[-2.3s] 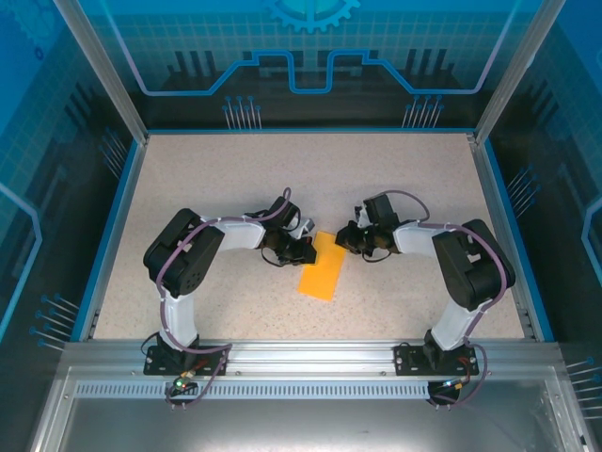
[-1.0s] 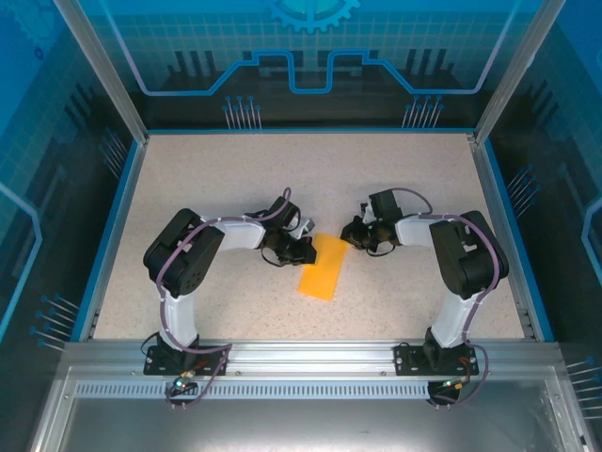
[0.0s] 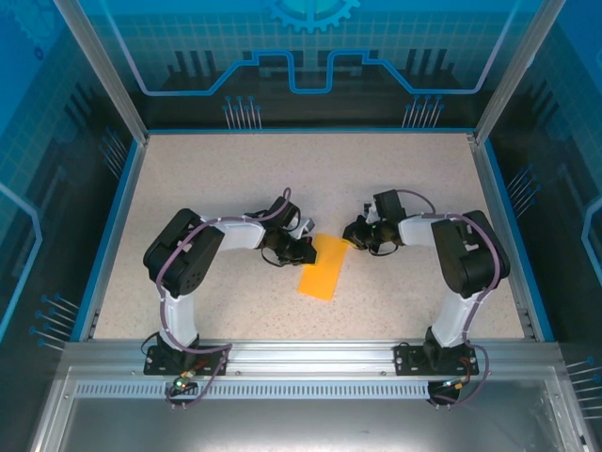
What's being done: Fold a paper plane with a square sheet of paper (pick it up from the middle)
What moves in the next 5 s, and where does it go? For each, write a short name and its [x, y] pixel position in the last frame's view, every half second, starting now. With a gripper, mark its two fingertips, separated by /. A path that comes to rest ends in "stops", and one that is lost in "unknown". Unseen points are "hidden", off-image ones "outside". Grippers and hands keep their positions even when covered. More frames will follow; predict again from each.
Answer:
robot's left gripper: [314, 264]/[314, 264] [314, 264]/[314, 264] [314, 264]/[314, 264] [314, 264]/[314, 264] [314, 264]/[314, 264] [314, 264]/[314, 264] [314, 264]/[314, 264] [311, 264]/[314, 264] [288, 245]/[298, 240] [287, 251]/[297, 245] [290, 257]/[301, 251]
robot's right gripper: [343, 238]/[344, 240] [335, 248]/[337, 250] [321, 291]/[324, 292] [324, 292]/[328, 294] [323, 297]/[327, 299] [345, 241]/[348, 244] [339, 237]/[341, 240] [341, 236]/[346, 239] [328, 259]/[336, 262] [325, 264]/[335, 268] [326, 268]/[335, 271]

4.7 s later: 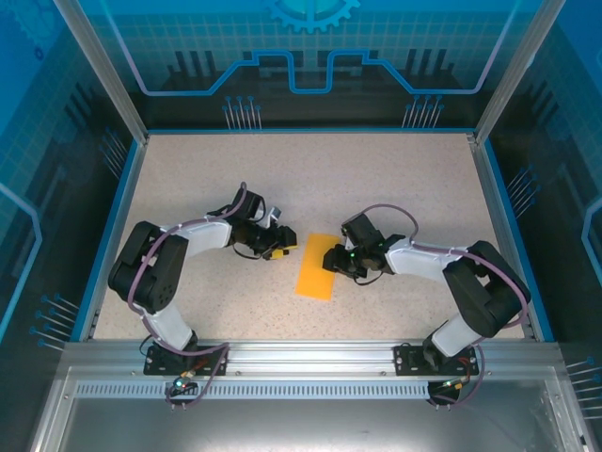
robot's left gripper: [288, 253]/[298, 247] [292, 258]/[302, 251] [298, 263]/[309, 257] [301, 265]/[312, 260] [303, 267]/[313, 262] [300, 264]/[311, 260] [300, 264]/[311, 260] [302, 268]/[313, 263] [306, 266]/[314, 262] [310, 262]/[312, 260] [311, 261]/[313, 260]
robot's right gripper: [326, 266]/[336, 269] [326, 268]/[336, 271] [326, 268]/[336, 271] [326, 268]/[336, 272] [326, 268]/[336, 272] [327, 269]/[336, 272] [327, 269]/[336, 272] [327, 268]/[335, 272] [326, 268]/[335, 271] [318, 266]/[338, 265] [288, 292]/[310, 277]

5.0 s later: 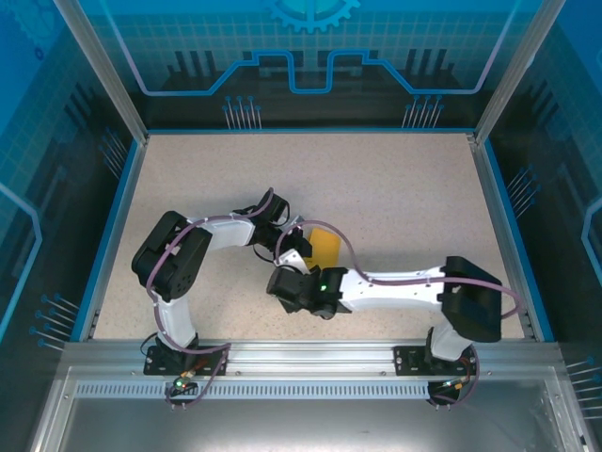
robot's left gripper: [311, 261]/[313, 260] [311, 261]/[313, 260] [311, 260]/[314, 258] [300, 252]/[313, 246] [296, 257]/[304, 253] [297, 262]/[304, 259] [300, 264]/[306, 261] stops
robot's right gripper: [288, 291]/[310, 277] [304, 291]/[314, 283] [313, 285]/[313, 285] [324, 281]/[324, 281] [332, 273]/[332, 273] stops

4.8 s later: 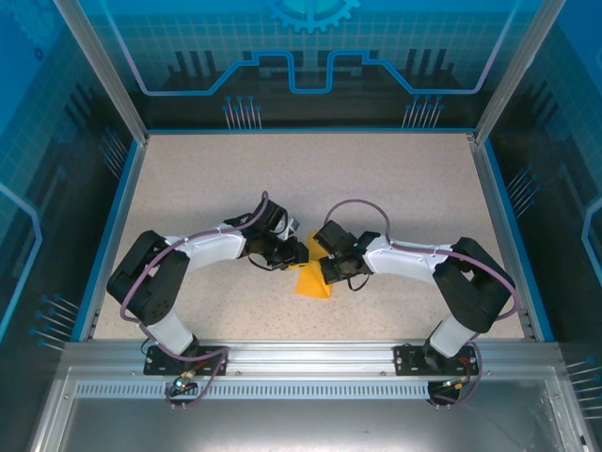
robot's left gripper: [303, 265]/[309, 263] [303, 265]/[309, 263] [303, 265]/[308, 263] [308, 263]/[312, 261] [316, 266]/[319, 264] [318, 268]/[319, 268] [317, 271]/[317, 271] stops
robot's right gripper: [332, 272]/[332, 271] [332, 272]/[333, 272] [333, 274]/[333, 274] [333, 274]/[334, 274] [333, 274]/[333, 274] [333, 275]/[333, 274] [333, 275]/[333, 275] [333, 275]/[333, 274] [328, 268]/[333, 267] [317, 287]/[319, 287] [321, 286]/[323, 286]

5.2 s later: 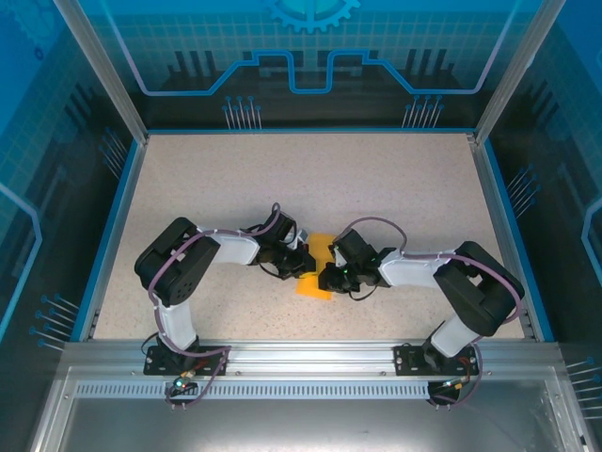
robot's left gripper: [316, 274]/[316, 273] [316, 273]/[316, 273] [316, 273]/[316, 273] [316, 273]/[317, 273] [316, 274]/[317, 273] [316, 274]/[317, 273] [316, 274]/[317, 273] [320, 272]/[320, 271] [319, 275]/[320, 274] [311, 263]/[311, 263] [302, 255]/[303, 254]
robot's right gripper: [321, 286]/[323, 287] [320, 289]/[323, 289] [325, 294]/[328, 295] [325, 296]/[328, 297] [329, 300]/[332, 300] [319, 283]/[322, 283] [320, 290]/[322, 290] stops

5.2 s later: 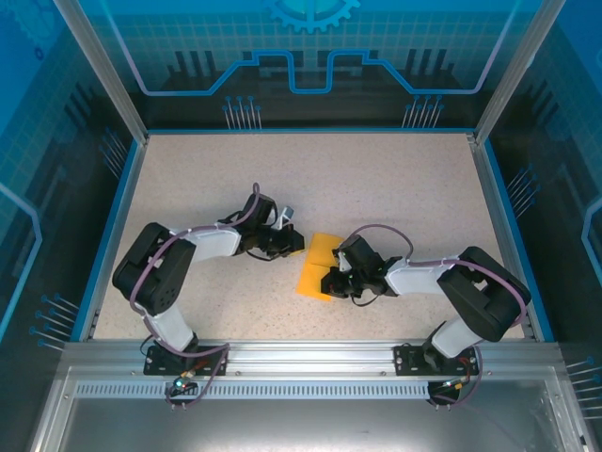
orange folded paper: [321, 266] [321, 266] [321, 266] [321, 266] [321, 266] [321, 266] [321, 266] [320, 266] [323, 261] [341, 251] [366, 246]
robot's left gripper: [305, 249]/[306, 249] [314, 271]/[315, 271] [314, 271]/[314, 270] [314, 271]/[314, 271] [314, 271]/[314, 271] [313, 270]/[316, 269] [315, 267]/[317, 266] [314, 269]/[316, 268] [311, 260]/[315, 258] [279, 260]/[287, 258] [259, 254]/[270, 250]
robot's right gripper: [322, 290]/[322, 291] [321, 290]/[322, 290] [315, 283]/[316, 283] [319, 291]/[321, 291] [329, 302]/[332, 303] [334, 279]/[344, 283] [329, 277]/[337, 281] [325, 274]/[331, 277] [326, 274]/[326, 274] [339, 256]/[339, 256] [369, 256]/[370, 256]

